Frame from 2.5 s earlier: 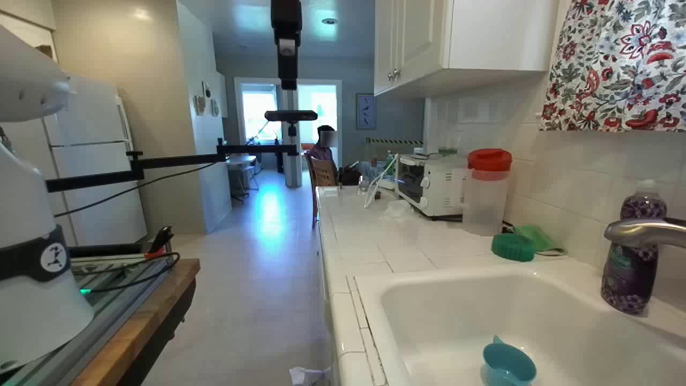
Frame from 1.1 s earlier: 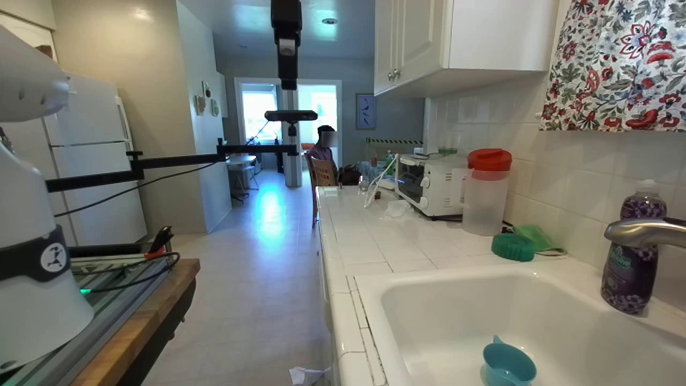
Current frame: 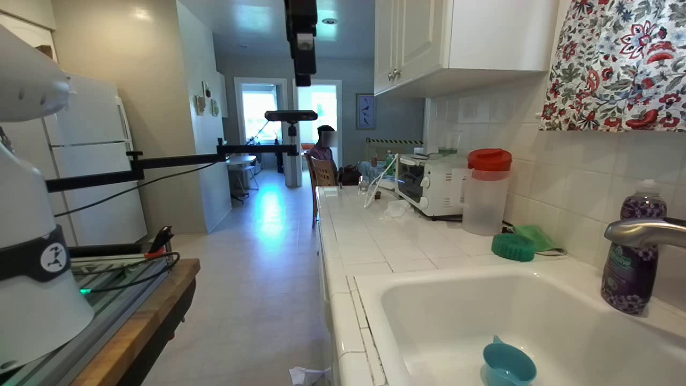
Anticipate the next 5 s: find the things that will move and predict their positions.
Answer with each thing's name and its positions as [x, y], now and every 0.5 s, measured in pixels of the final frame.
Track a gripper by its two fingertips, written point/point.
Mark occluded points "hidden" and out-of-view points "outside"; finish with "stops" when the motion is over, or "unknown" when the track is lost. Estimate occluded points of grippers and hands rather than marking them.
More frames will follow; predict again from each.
gripper: [309, 72]/[305, 85] [387, 60]/[362, 81] [452, 68]/[413, 86] [474, 79]/[431, 95] [477, 82]/[434, 98] [479, 126]/[439, 133] [493, 140]/[452, 147] [494, 147]/[454, 153] [520, 179]/[475, 180] [532, 196]/[487, 195] [529, 213]/[486, 210]

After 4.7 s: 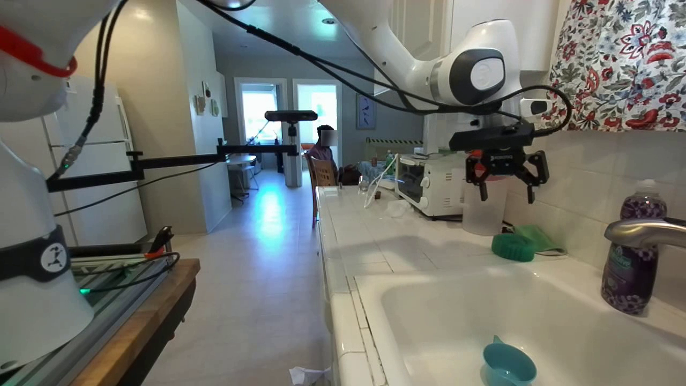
gripper: [532, 201]/[488, 200] [530, 212]/[486, 209] [535, 218]/[491, 216] [538, 222]/[496, 220] [539, 224]/[498, 223] [538, 224]/[497, 223] [552, 237]/[509, 234] [549, 232]/[508, 230] [535, 241]/[496, 238] [526, 240]/[486, 239] [524, 239]/[485, 238]

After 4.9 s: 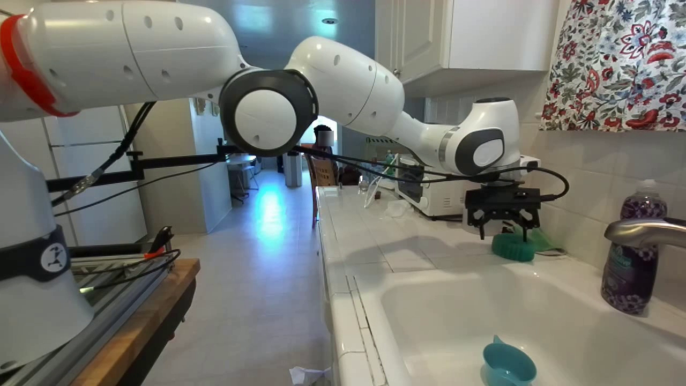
gripper: [524, 240]/[485, 238] [511, 234]/[475, 234] [501, 235]/[467, 236] [500, 226]/[466, 233] [510, 227]/[475, 236] [513, 229]/[479, 238] [525, 231]/[491, 244] [517, 227]/[484, 240] [514, 234]/[492, 242] [504, 239]/[502, 240] [490, 239]/[490, 239]

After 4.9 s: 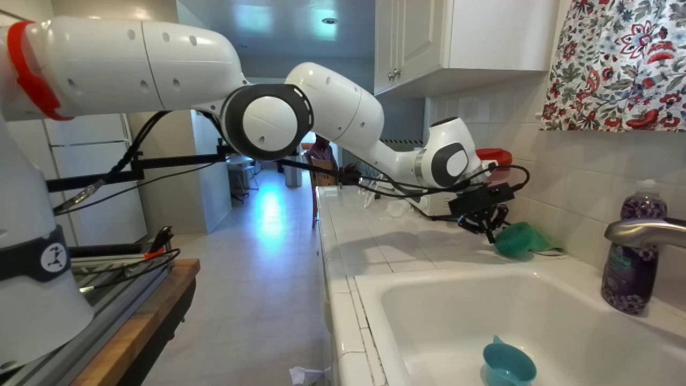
gripper: [493, 240]/[493, 240] [488, 234]/[481, 235] [499, 230]/[474, 237] [509, 230]/[479, 243] [510, 226]/[482, 240] [511, 226]/[483, 242] [515, 229]/[484, 245] [528, 235]/[495, 251] [512, 230]/[482, 245] [507, 235]/[488, 246] [499, 240]/[497, 242]

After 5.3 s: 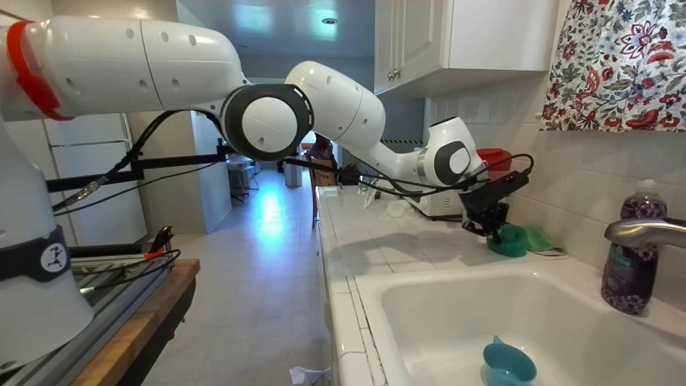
round green scrub sponge: [507, 240] [493, 237] [480, 233] [475, 231] [479, 229] [477, 229] [473, 231] [469, 234] [465, 235] [461, 236] [443, 241]
gripper: [498, 242]/[497, 242] [485, 229]/[484, 230] [464, 237]/[463, 237] [461, 241]/[460, 241] [470, 225]/[469, 226] [467, 225]/[466, 225] [458, 235]/[458, 235] [454, 236]/[453, 236] [445, 227]/[444, 227] [447, 232]/[447, 231] [424, 238]/[423, 238]

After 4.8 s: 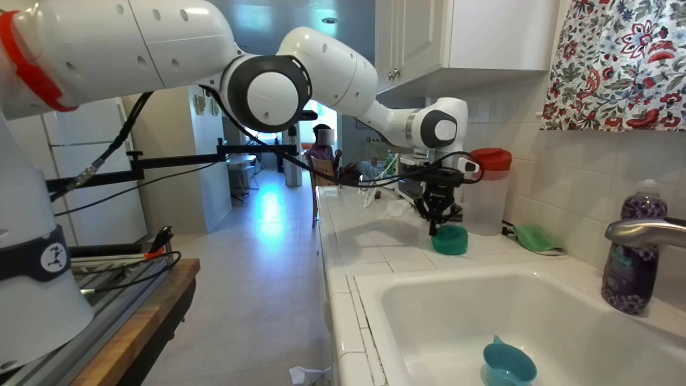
round green scrub sponge: [449, 239] [435, 245] [431, 248] [431, 247] [422, 242] [417, 242] stops
gripper: [435, 235]/[434, 235] [415, 239]/[415, 239] [418, 242]/[417, 242] [418, 243]/[417, 243] [407, 248]/[405, 247] [400, 251]/[398, 250] [401, 246]/[400, 245] [410, 241]/[394, 236] [436, 232]/[406, 229] [432, 233]/[413, 231] [426, 231]/[425, 231]

